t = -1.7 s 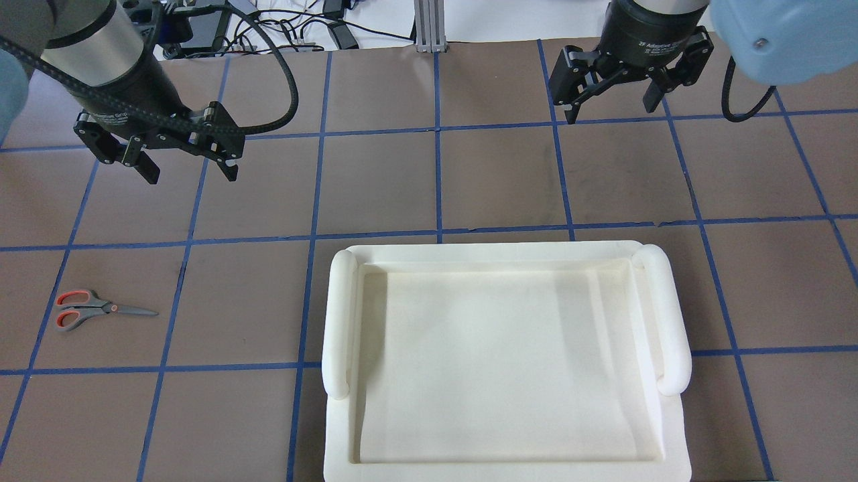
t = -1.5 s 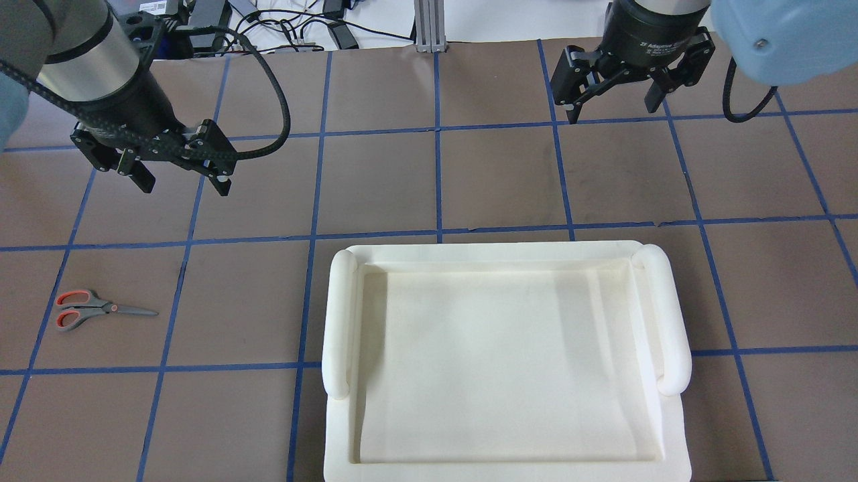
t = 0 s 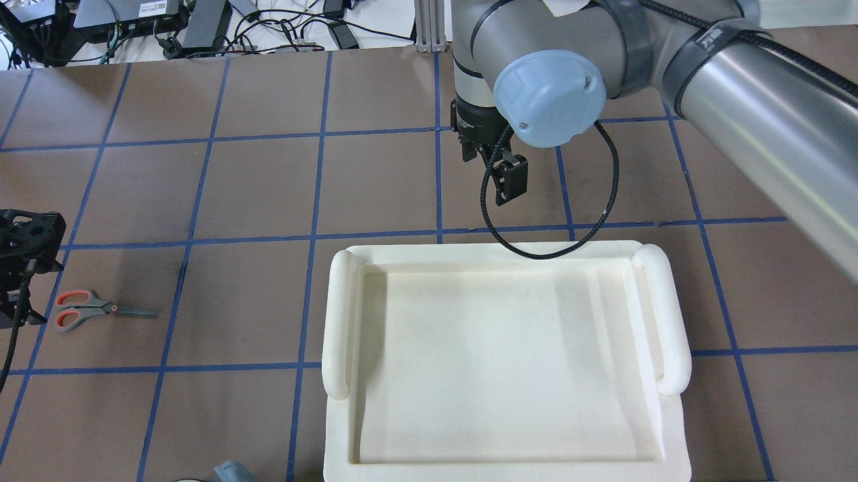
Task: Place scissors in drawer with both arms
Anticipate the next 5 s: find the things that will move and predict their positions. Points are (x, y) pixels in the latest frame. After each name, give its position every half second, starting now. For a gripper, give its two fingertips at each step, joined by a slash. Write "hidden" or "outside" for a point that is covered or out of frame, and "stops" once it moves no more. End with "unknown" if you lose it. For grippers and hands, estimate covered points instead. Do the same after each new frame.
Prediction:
scissors with orange and grey handles: (98, 311) (98, 311) (98, 311) (98, 311) (98, 311) (98, 311) (98, 311) (98, 311) (98, 312) (96, 305) (91, 279)
robot's left gripper: (60, 273)/(44, 321) (80, 273)/(61, 320) (95, 284)/(77, 330) (101, 291)/(85, 337) (106, 294)/(91, 340) (107, 294)/(93, 340) (110, 294)/(97, 337) (113, 297)/(102, 332) (113, 305)/(108, 323) (114, 301)/(109, 318) (100, 272)/(96, 290)
robot's right gripper: (473, 160)/(504, 200) (457, 182)/(478, 223) (459, 204)/(476, 242) (462, 221)/(477, 258) (467, 232)/(481, 268) (468, 237)/(482, 272) (468, 240)/(482, 275) (468, 240)/(482, 275) (469, 244)/(483, 279) (464, 233)/(479, 269) (460, 218)/(478, 254)

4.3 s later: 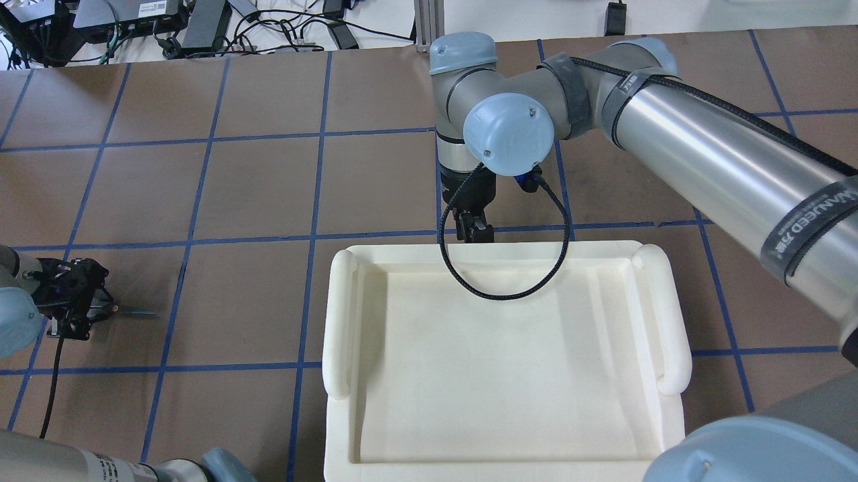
scissors with orange and grey handles: (99, 311) (90, 295) (98, 236) (109, 172) (147, 129) (207, 144) (215, 148) (216, 149) (218, 149) (221, 151) (237, 155)
wooden drawer with white handle: hidden hidden hidden hidden (475, 266) (473, 256) (473, 248) (475, 239) (477, 232) (478, 226) (478, 221)
robot's left gripper: (115, 302)/(110, 320) (106, 287)/(102, 305) (93, 232)/(89, 251) (99, 159)/(97, 178) (164, 120)/(166, 140) (225, 136)/(227, 156) (232, 142)/(235, 162) (231, 141)/(234, 161) (230, 141)/(232, 161) (232, 142)/(234, 163) (262, 147)/(263, 167)
robot's right gripper: (467, 241)/(481, 275) (460, 222)/(477, 258) (462, 210)/(483, 246) (459, 197)/(482, 233) (455, 189)/(477, 223) (452, 178)/(474, 212) (452, 169)/(474, 203) (454, 161)/(477, 194) (458, 154)/(481, 187) (460, 146)/(484, 179) (457, 143)/(481, 176)

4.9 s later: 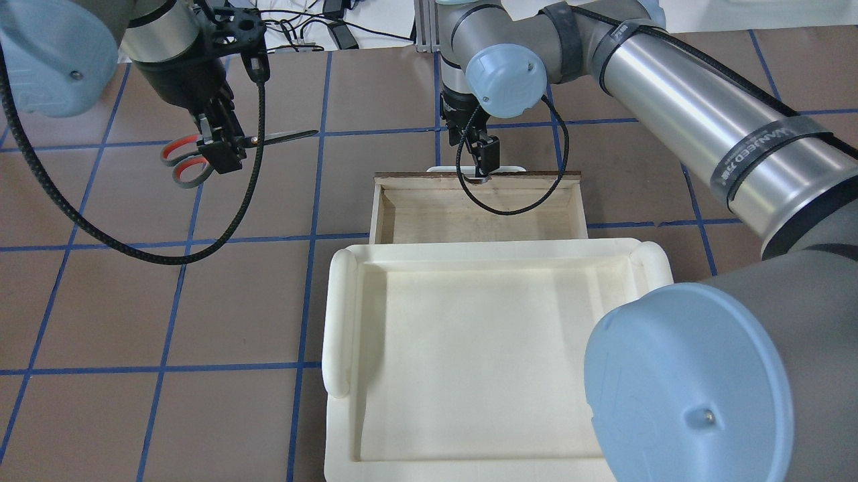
scissors with orange and grey handles: (227, 153) (274, 163) (312, 172) (332, 176) (357, 181) (425, 196) (457, 218) (466, 229) (469, 234) stops
robot's left gripper: (248, 145)/(251, 165) (314, 161)/(313, 182) (326, 166)/(326, 187) (334, 168)/(333, 189) (372, 175)/(372, 195) (431, 186)/(433, 204) (467, 215)/(470, 233) (474, 228)/(477, 245) (475, 231)/(478, 249) (472, 218)/(482, 257) (460, 192)/(481, 234)
robot's right gripper: (458, 144)/(482, 177) (455, 137)/(478, 170) (454, 133)/(478, 166) (462, 114)/(490, 147) (498, 84)/(543, 110) (547, 72)/(608, 82) (567, 84)/(633, 84) (565, 93)/(631, 93) (567, 90)/(634, 90) (570, 102)/(638, 102) (570, 102)/(639, 102)

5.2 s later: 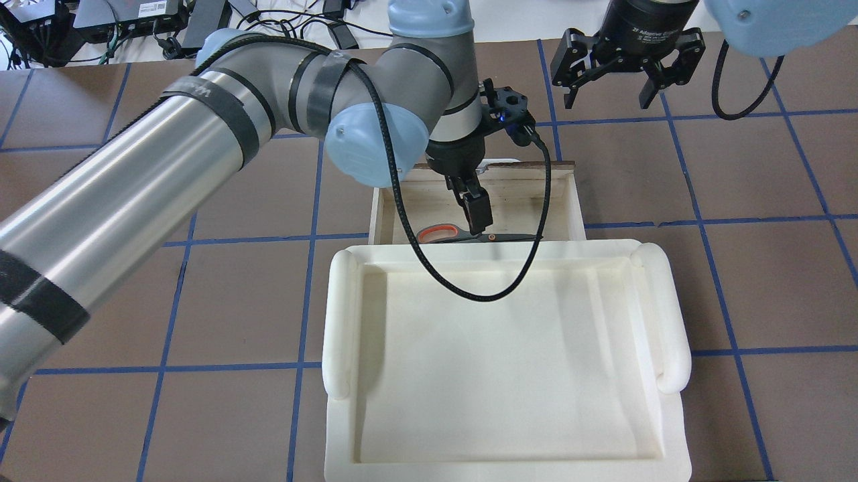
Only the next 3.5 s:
robot's left gripper: (432, 170)/(461, 208) (331, 121)/(385, 141) (250, 123)/(316, 126) (193, 152)/(263, 151) (160, 154)/(232, 149) (155, 143)/(228, 134) (158, 139)/(230, 134) (161, 139)/(232, 135)

